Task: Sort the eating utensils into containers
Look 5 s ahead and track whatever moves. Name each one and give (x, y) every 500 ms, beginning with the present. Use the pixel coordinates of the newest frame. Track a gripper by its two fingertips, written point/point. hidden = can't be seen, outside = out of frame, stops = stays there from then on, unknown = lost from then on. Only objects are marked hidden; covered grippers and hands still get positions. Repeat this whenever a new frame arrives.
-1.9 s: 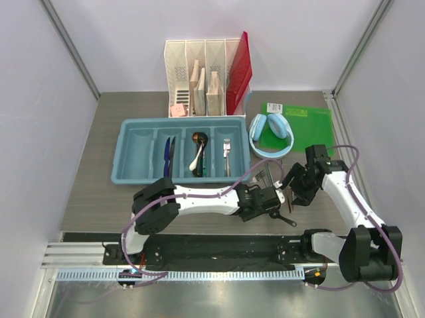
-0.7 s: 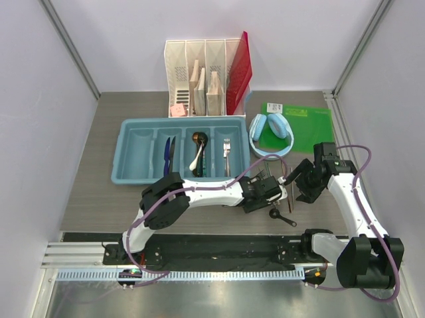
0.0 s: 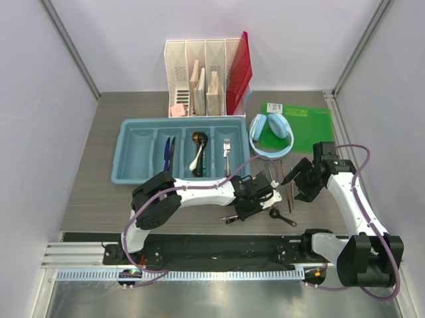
plain silver fork: (247, 211) (237, 210) (227, 209) (234, 218) (232, 204) (224, 201) (216, 187) (211, 166) (225, 151) (226, 155) (227, 158)
dark-handled fork: (249, 211) (240, 209) (231, 208) (240, 216) (236, 202) (228, 200) (221, 186) (214, 165) (230, 153) (232, 156) (231, 158)
robot's left gripper: (244, 216)/(245, 219) (239, 220)/(240, 221) (227, 213)/(228, 214) (234, 221)/(235, 222) (233, 206)/(234, 207) (225, 203)/(226, 204) (216, 189)/(217, 189) (214, 164)/(216, 165) (227, 150)/(227, 150) (226, 158)/(226, 158) (233, 168)/(237, 170)

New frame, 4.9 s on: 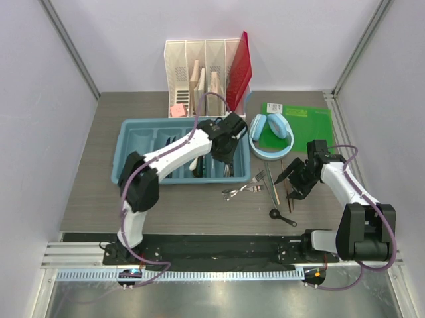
robot's left gripper: (225, 162)/(228, 163) (244, 192)/(248, 197) (242, 186)/(247, 195) (245, 189)/(250, 198) (250, 186)/(255, 195) (260, 179)/(266, 190) (268, 181)/(275, 191) (239, 187)/(247, 195) (245, 171)/(254, 178) (222, 142)/(235, 147) (204, 154)/(217, 158)
robot's right gripper: (276, 183)/(287, 196) (275, 180)/(286, 193) (273, 188)/(283, 203) (274, 192)/(284, 207) (275, 194)/(285, 209) (289, 187)/(299, 202) (299, 183)/(311, 198) (289, 177)/(302, 191) (287, 175)/(300, 188) (263, 181)/(276, 192) (248, 180)/(258, 194)

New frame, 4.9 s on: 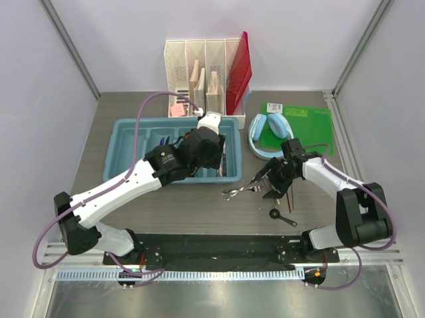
small silver fork: (242, 190) (241, 190) (240, 189) (239, 186) (240, 185) (240, 189) (244, 196) (254, 181) (244, 149) (206, 144) (206, 152)
robot's left gripper: (207, 151)/(220, 155) (191, 160)/(204, 163) (184, 165)/(198, 167) (186, 167)/(199, 168) (186, 168)/(200, 171) (186, 170)/(199, 172) (184, 172)/(197, 173) (182, 171)/(196, 173) (159, 168)/(174, 166) (132, 172)/(145, 163) (131, 174)/(144, 165)
robot's right gripper: (252, 182)/(263, 196) (246, 177)/(254, 192) (240, 188)/(247, 200) (240, 185)/(245, 197) (240, 180)/(246, 192) (240, 192)/(242, 195) (243, 198)/(243, 198) (251, 188)/(252, 188) (245, 163)/(246, 163) (191, 145)/(191, 145) (180, 147)/(181, 147)

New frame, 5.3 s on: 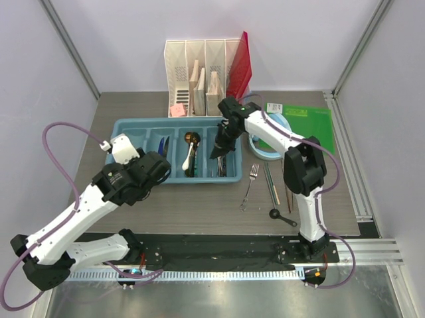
ornate silver fork: (249, 187) (249, 187) (249, 187) (249, 187) (249, 187) (247, 186) (246, 185) (247, 187) (254, 188) (244, 166) (225, 150)
robot's left gripper: (133, 176)/(147, 168) (140, 175)/(154, 169) (142, 175)/(155, 170) (147, 176)/(160, 171) (151, 177)/(164, 173) stops
robot's right gripper: (211, 158)/(211, 158) (219, 159)/(219, 159) (224, 159)/(232, 161) (254, 176)/(261, 179) (252, 186)/(261, 189) (248, 184)/(256, 187) (246, 178)/(253, 181) (247, 184)/(251, 186) (259, 192)/(259, 192) (252, 159)/(252, 159) (222, 144)/(222, 144)

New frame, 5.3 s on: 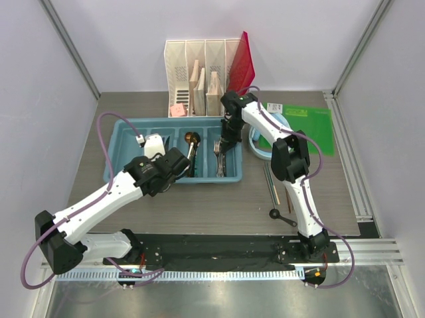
blue cutlery tray: (173, 150) (175, 150) (177, 150) (197, 150) stops
plain silver fork: (220, 157) (220, 157) (222, 157) (240, 158) stops
dark-handled fork: (224, 158) (225, 158) (227, 158) (244, 158) stops
ornate silver fork: (222, 155) (222, 156) (223, 157) (241, 158) stops
small silver fork: (218, 158) (218, 159) (219, 159) (236, 160) stops
robot's left gripper: (152, 178)/(165, 175) (155, 179)/(167, 176) (154, 180)/(166, 176) (152, 180)/(164, 177) (152, 182)/(163, 178) (153, 182)/(165, 179) (163, 181)/(175, 178) (152, 177)/(166, 172) (150, 181)/(163, 177) (147, 184)/(160, 179) (146, 185)/(159, 181)
robot's right gripper: (222, 153)/(222, 153) (218, 159)/(226, 161) (223, 155)/(230, 157) (239, 155)/(246, 158) (258, 129)/(265, 135) (279, 182)/(287, 187) (282, 205)/(295, 213) (276, 212)/(290, 219) (271, 211)/(286, 218) (271, 214)/(279, 217) (267, 208)/(276, 211)

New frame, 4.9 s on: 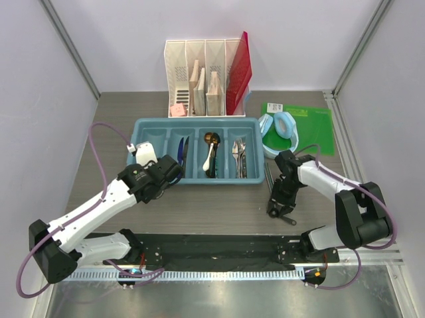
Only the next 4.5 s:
small black spoon: (282, 217) (257, 182) (227, 156) (214, 146) (212, 147) (209, 153) stops
robot's left gripper: (146, 185)/(159, 181) (146, 184)/(159, 179) (140, 183)/(153, 178) (135, 185)/(148, 179) (135, 185)/(148, 179) (136, 187)/(148, 180) (135, 187)/(147, 181) (142, 183)/(155, 178) (143, 181)/(156, 176) (145, 181)/(157, 176)
robot's right gripper: (269, 212)/(278, 215) (250, 177)/(258, 181) (211, 141)/(215, 149) (210, 136)/(213, 144) (209, 141)/(211, 150) (206, 134)/(209, 146) (221, 120)/(225, 132) (254, 151)/(265, 158) (280, 170)/(292, 177) (284, 171)/(298, 174)

